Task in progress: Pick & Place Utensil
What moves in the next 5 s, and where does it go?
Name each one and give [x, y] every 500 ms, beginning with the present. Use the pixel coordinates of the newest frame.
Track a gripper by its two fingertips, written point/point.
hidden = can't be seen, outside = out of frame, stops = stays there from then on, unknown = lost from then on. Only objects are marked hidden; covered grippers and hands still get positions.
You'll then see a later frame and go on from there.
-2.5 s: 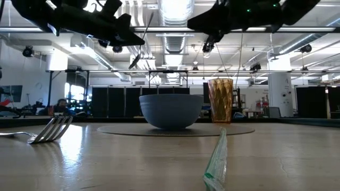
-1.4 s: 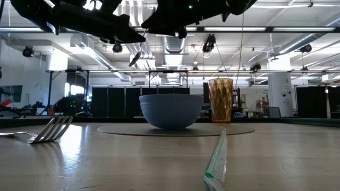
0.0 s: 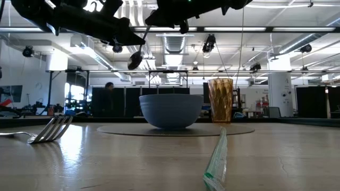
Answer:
metal spoon: [141, 47] [148, 54] [174, 44] [201, 38] [202, 43] [195, 59] [190, 81] [189, 97] [191, 101] stops
robot's right gripper: [148, 23]/[148, 23] [151, 30]/[151, 30] [175, 17]/[175, 17] [203, 13]/[203, 13] [211, 23]/[211, 23] [207, 42]/[207, 42] [200, 63]/[200, 64] [199, 77]/[199, 77] [199, 79]/[199, 79] [201, 82]/[201, 83] [200, 82]/[202, 84]

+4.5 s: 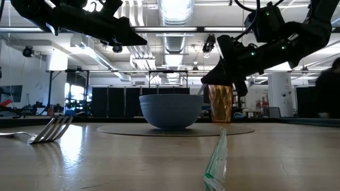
robot's left gripper: [140, 42]/[145, 42] [140, 42]/[145, 42] [140, 42]/[145, 42] [140, 42]/[145, 42] [141, 43]/[145, 43] [139, 51]/[143, 50] [140, 58]/[143, 56] [136, 66]/[138, 64] [134, 68]/[136, 65] [130, 72]/[131, 70] [129, 73]/[130, 72]
robot's right gripper: [201, 82]/[201, 83] [200, 82]/[202, 84] [199, 79]/[202, 84] [201, 50]/[203, 58] [208, 23]/[205, 33] [216, 2]/[210, 13] outside [225, 13]/[210, 23] [228, 25]/[207, 33] [219, 72]/[198, 72] [222, 104]/[201, 104]

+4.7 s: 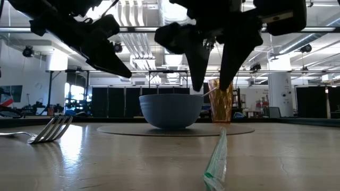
wrapped green straw: [218, 158] [218, 158] [217, 155] [212, 141] [206, 126] [210, 89] [226, 19] [220, 17] [214, 15] [219, 26] [220, 42]
robot's left gripper: [129, 73]/[130, 72] [131, 69]/[131, 68] [132, 64]/[132, 63] [133, 63]/[133, 62] [133, 63]/[133, 62] [132, 63]/[133, 62] [132, 63]/[133, 62] [134, 61]/[134, 60] [134, 60]/[134, 59] [134, 61]/[134, 60] [130, 66]/[130, 65]
robot's right gripper: [221, 89]/[199, 89] [230, 112]/[209, 112] [237, 142]/[214, 139] [231, 145]/[217, 143] [229, 140]/[229, 140] [236, 89]/[236, 89] [217, 16]/[217, 16] [206, 0]/[206, 0] [210, 11]/[210, 11] [219, 24]/[219, 24] [219, 43]/[219, 43]

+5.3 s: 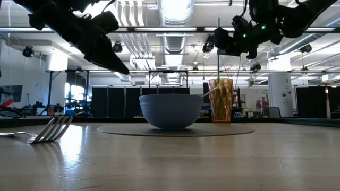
wrapped green straw: [218, 56] [220, 67] [221, 75] [221, 80] [222, 83] [221, 84] [218, 90] stops
robot's left gripper: [127, 70]/[128, 69] [126, 71]/[126, 70] [126, 71]/[127, 70] [126, 71]/[127, 70] [127, 71]/[127, 70] [127, 70]/[127, 70] [127, 70]/[127, 70] [127, 70]/[127, 70] [116, 71]/[113, 69] [85, 50]/[72, 43] [51, 58]/[29, 48]
robot's right gripper: [217, 53]/[217, 53] [218, 65]/[218, 65] [219, 71]/[219, 71] [219, 74]/[219, 74] [220, 77]/[220, 77] [220, 76]/[220, 77] [218, 75]/[222, 77] [219, 58]/[223, 61] [221, 32]/[222, 35] [221, 23]/[223, 27] [222, 24]/[223, 28]

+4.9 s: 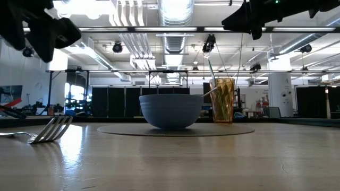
metal fork: [30, 134] [30, 134] [30, 134] [30, 134] [35, 133] [44, 128] [58, 115] [96, 80] [118, 58] [130, 43] [138, 35]
robot's left gripper: [53, 53]/[31, 41] [44, 87]/[19, 82] [36, 116]/[9, 117] [35, 128]/[8, 131] [27, 132]/[12, 134] [24, 132]/[21, 133] [48, 114]/[47, 115] [85, 87]/[84, 87] [113, 60]/[112, 60] [128, 50]/[127, 51] [135, 44]/[134, 45]
robot's right gripper: [222, 24]/[223, 28] [222, 24]/[223, 28] [222, 24]/[223, 28] [222, 25]/[223, 28] [222, 25]/[223, 28] [222, 25]/[223, 28] [222, 18]/[222, 22] [221, 17]/[222, 21] [208, 28]/[209, 34] [183, 29]/[187, 40] [153, 29]/[157, 43]

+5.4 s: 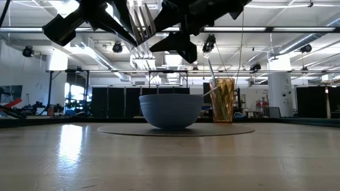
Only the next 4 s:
metal fork: [142, 32] [147, 33] [152, 35] [158, 38] [168, 44] [177, 50] [179, 44] [176, 34] [174, 49]
robot's left gripper: [138, 41]/[137, 42] [150, 28]/[149, 30] [152, 26]/[151, 28] [152, 30]/[150, 32] [154, 26]/[149, 32] [154, 8]/[147, 19] outside/[127, 1] [133, 13]/[130, 12] [133, 18]/[132, 13]
robot's right gripper: [146, 35]/[150, 49] [141, 27]/[146, 42] [142, 31]/[145, 41] [143, 32]/[143, 33] [146, 41]/[146, 41] [154, 32]/[154, 32] [169, 17]/[169, 17] [171, 12]/[172, 12] [167, 35]/[167, 35]

